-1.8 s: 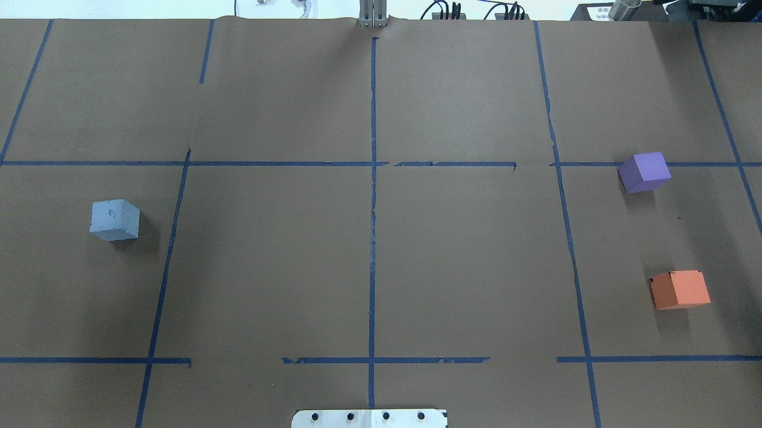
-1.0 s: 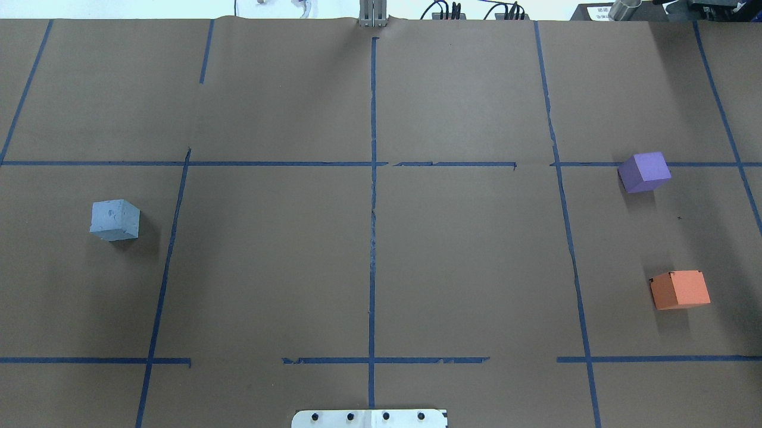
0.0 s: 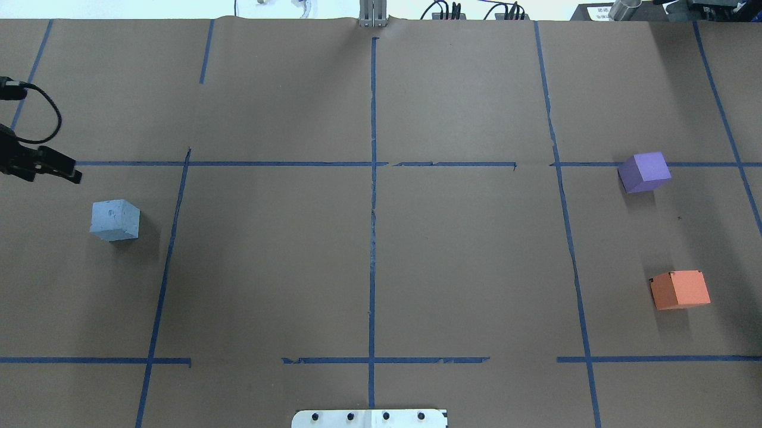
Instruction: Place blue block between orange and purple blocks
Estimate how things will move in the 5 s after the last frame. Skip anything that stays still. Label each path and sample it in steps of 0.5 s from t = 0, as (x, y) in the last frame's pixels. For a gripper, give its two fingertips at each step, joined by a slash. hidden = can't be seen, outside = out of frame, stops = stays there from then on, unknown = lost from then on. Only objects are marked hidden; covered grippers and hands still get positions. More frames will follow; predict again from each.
light blue block: (114, 220) (114, 220) (116, 220) (143, 215) (235, 203) (332, 219) (379, 227) stops
robot's left gripper: (33, 177)/(77, 180) (92, 210)/(136, 208) (97, 222)/(140, 221) (125, 214)/(151, 213) (230, 201)/(255, 202) (344, 223)/(368, 223) (359, 224)/(398, 222) (282, 171)/(331, 172) (106, 130)/(159, 139) outside/(30, 138) outside/(21, 139)
robot's right gripper: outside outside outside outside outside outside outside outside (732, 151)/outside (550, 158)/(599, 155) (390, 201)/(440, 201)

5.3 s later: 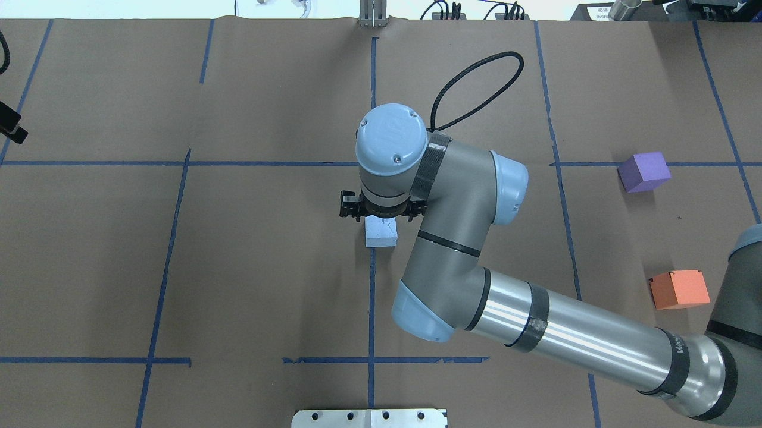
light blue block: (381, 227) (381, 227) (381, 227) (442, 211) (517, 192) (593, 197) (648, 216) (658, 227) (656, 235) stops
robot's left gripper: outside/(21, 139) outside/(21, 138) outside/(21, 139) outside/(21, 139) outside/(20, 139) outside/(20, 139) outside/(20, 139) outside/(21, 139) outside/(21, 139) outside/(0, 138) outside
robot's right gripper: (359, 217)/(407, 216) (358, 229)/(403, 227) (359, 232)/(402, 230) (385, 213)/(410, 212) (481, 188)/(505, 186) (584, 198)/(608, 196) (635, 221)/(660, 219) (647, 225)/(680, 222) (664, 202)/(710, 198) (759, 181)/outside outside

